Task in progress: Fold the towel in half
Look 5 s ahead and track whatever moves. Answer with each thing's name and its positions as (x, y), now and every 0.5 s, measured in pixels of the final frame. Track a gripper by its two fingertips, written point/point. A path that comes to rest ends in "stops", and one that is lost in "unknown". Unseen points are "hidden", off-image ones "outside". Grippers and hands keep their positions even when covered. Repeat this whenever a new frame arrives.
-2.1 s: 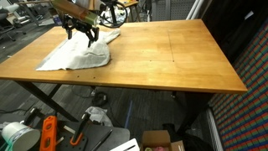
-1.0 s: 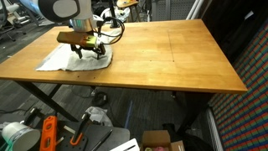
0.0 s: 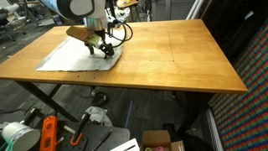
gripper: (107, 60)/(93, 55) (112, 55)/(98, 49) (121, 59)/(104, 54) (120, 64)/(103, 59) (114, 65)/(102, 60) (107, 63)/(105, 62) (109, 61)/(107, 60) (108, 55)/(106, 54) (110, 60)/(97, 57) (115, 63)/(98, 59) (114, 67)/(103, 64)

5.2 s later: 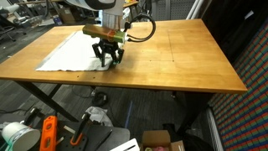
white towel: (83, 51) (83, 51) (82, 50) (80, 49) (79, 49) (78, 49) (77, 49) (74, 48) (70, 48) (69, 50) (74, 52)
gripper: (111, 69)/(104, 67) (106, 70)/(104, 69) (106, 65)/(104, 65) (101, 56)/(99, 56) (87, 60)/(84, 60) (87, 60)/(84, 60) (84, 53)/(81, 53) (64, 42)/(62, 43) (33, 43)/(32, 44) (23, 49)/(22, 50) (24, 52)/(23, 53)

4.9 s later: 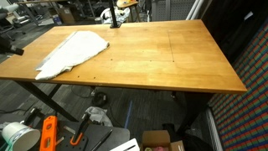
white towel: (74, 52) (74, 52) (74, 52) (74, 52) (74, 52) (74, 52) (74, 52) (73, 52) (72, 52) (70, 53) (67, 54)
gripper: (23, 52)/(22, 53) (28, 54)/(26, 56) (55, 36)/(46, 41) (86, 31)/(74, 32) (94, 36)/(84, 34) (104, 41)/(94, 38) (108, 44)/(98, 41) (107, 46)/(101, 44) (103, 43)/(102, 43) (90, 37)/(89, 37) (69, 36)/(67, 36)

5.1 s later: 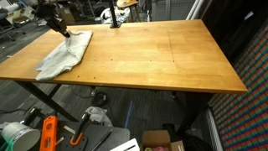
white towel: (67, 54) (67, 54) (66, 54) (65, 54) (64, 54) (64, 54) (64, 54) (64, 54) (63, 54) (62, 54) (61, 54)
gripper: (69, 37)/(68, 37) (72, 37)/(70, 37) (67, 32)/(66, 32) (46, 32)/(45, 31) (42, 32)/(42, 32) (46, 34)/(45, 32) (51, 42)/(46, 41) (57, 47)/(52, 48) (55, 50)/(53, 50) (52, 42)/(52, 42) (53, 36)/(53, 35)

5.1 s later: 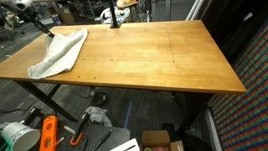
gripper: (53, 36)/(53, 36) (55, 30)/(55, 30) (68, 27)/(68, 26) (75, 27)/(76, 26) (71, 30)/(73, 26) (67, 22)/(68, 18) (76, 26)/(77, 25) (79, 32)/(80, 30) (82, 35)/(83, 31) (84, 36)/(86, 33) (86, 35)/(87, 34)

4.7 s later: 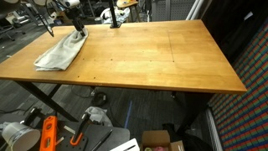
gripper: (85, 36)/(86, 34) (87, 35)/(88, 34) (90, 35)/(92, 33) (93, 35)/(97, 33) (94, 34)/(98, 31) (90, 29)/(92, 25) (81, 17)/(80, 13) (82, 19)/(76, 16) (85, 23)/(76, 23) (81, 29)/(72, 27) (82, 34)/(74, 30)

